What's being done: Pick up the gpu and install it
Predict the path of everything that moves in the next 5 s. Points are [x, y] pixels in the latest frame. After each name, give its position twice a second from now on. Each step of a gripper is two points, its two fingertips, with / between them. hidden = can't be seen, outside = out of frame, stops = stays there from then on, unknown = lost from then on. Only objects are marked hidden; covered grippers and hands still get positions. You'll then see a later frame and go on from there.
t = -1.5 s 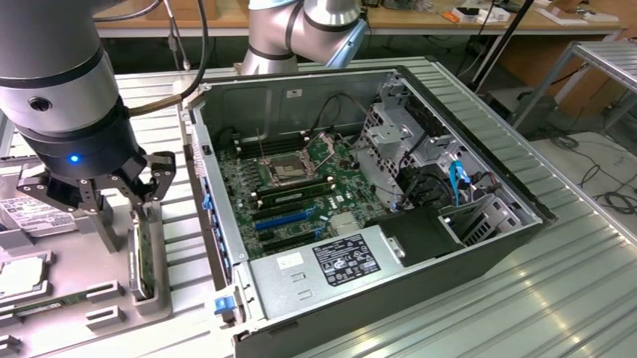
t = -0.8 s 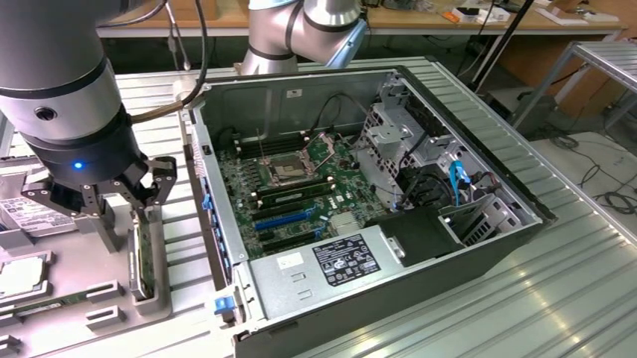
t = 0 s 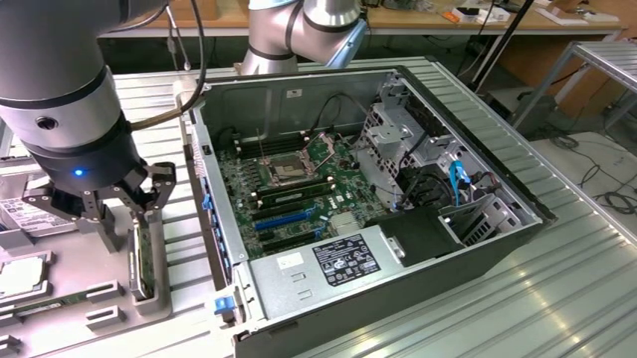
black two-finger gripper: [105, 232]/[144, 226] [106, 235]/[145, 229] [107, 239]/[145, 233] [108, 242]/[146, 236] [110, 246]/[147, 240] [111, 249]/[147, 243] [113, 252]/[148, 245] [115, 255]/[150, 248] [117, 256]/[152, 250] stops

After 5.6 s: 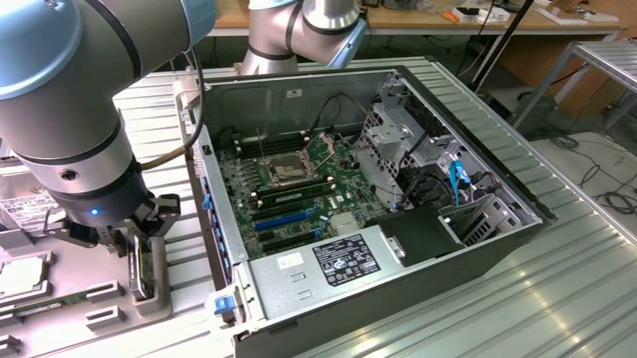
graphics card: [141, 259] [141, 259] [141, 260] [141, 260] [140, 258] [138, 256] [136, 254] [134, 250] [133, 247] [131, 244] [130, 241]
black two-finger gripper: [122, 257]/[148, 251] [126, 256]/[146, 251] [127, 256]/[145, 252] [127, 256]/[145, 252] [125, 253]/[144, 249] [123, 250]/[142, 246] [121, 248]/[140, 244] [119, 244]/[138, 240] [117, 240]/[137, 236] [115, 237]/[135, 233] [114, 234]/[135, 230]

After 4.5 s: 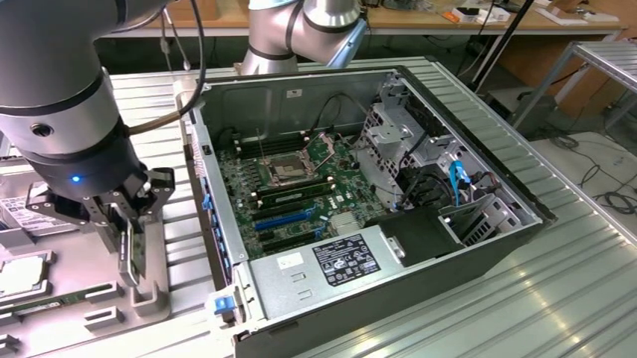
graphics card: [131, 244] [130, 241] [129, 239] [128, 237] [126, 235] [126, 235] [126, 234] [126, 233] [124, 230] [123, 227] [121, 223]
black two-finger gripper: [115, 237]/[135, 233] [114, 234]/[135, 230] [113, 231]/[134, 227] [112, 228]/[133, 224] [110, 226]/[132, 222] [110, 226]/[132, 222] [110, 225]/[132, 221] [110, 224]/[131, 220] [108, 221]/[130, 217] [106, 217]/[129, 213] [104, 213]/[127, 209]

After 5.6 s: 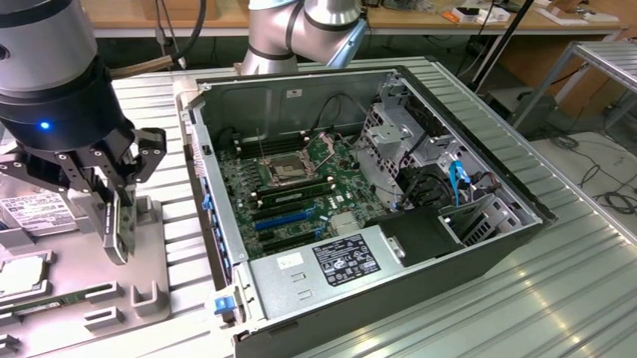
graphics card: [118, 219] [116, 215] [114, 211] [112, 207] [110, 204] [107, 199] [105, 193] [101, 187] stops
black two-finger gripper: [101, 208]/[125, 204] [98, 203]/[124, 199] [95, 198]/[122, 194] [93, 193]/[120, 189] [90, 188]/[118, 184] [87, 182]/[115, 178] [83, 176]/[113, 172] [79, 169]/[109, 165] [77, 164]/[108, 160] stops

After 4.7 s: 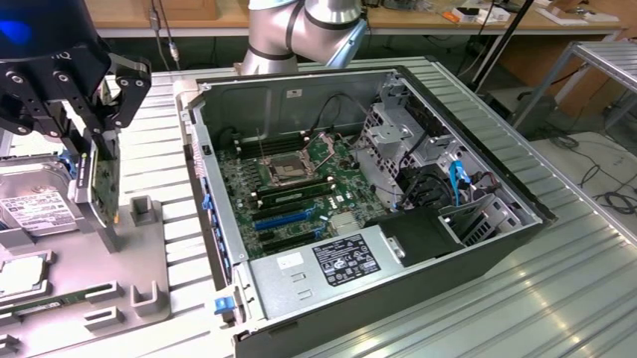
graphics card: [99, 184] [103, 182] [106, 181] [111, 179] [121, 176] [130, 173] [140, 171] [149, 169] [159, 167] [168, 165] [177, 163]
black two-finger gripper: [77, 164]/[108, 160] [80, 163]/[111, 159] [84, 162]/[114, 158] [90, 160]/[119, 157] [100, 158]/[129, 155] [110, 157]/[138, 154] [120, 155]/[148, 152] [130, 154]/[158, 151] [141, 153]/[167, 150] [151, 151]/[177, 148] [161, 150]/[186, 147]

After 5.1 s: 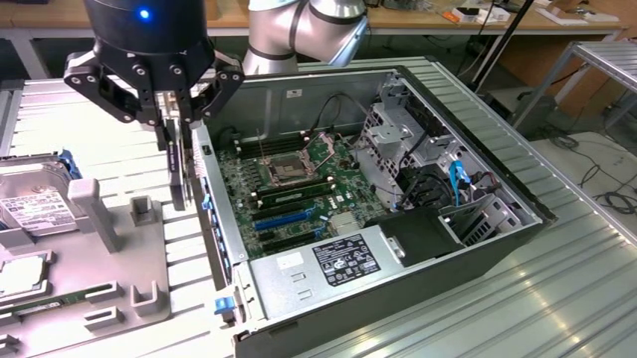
graphics card: [179, 163] [189, 162] [199, 160] [210, 158] [218, 156] [227, 154] [236, 152] [243, 151] [250, 150] [257, 149] [264, 148]
black two-finger gripper: [163, 149]/[188, 146] [173, 148]/[197, 145] [184, 147]/[208, 144] [195, 145]/[219, 142] [204, 144]/[227, 141] [213, 142]/[236, 139] [223, 140]/[246, 138] [230, 140]/[253, 137] [237, 139]/[260, 136] [245, 138]/[268, 135] [252, 137]/[275, 134]

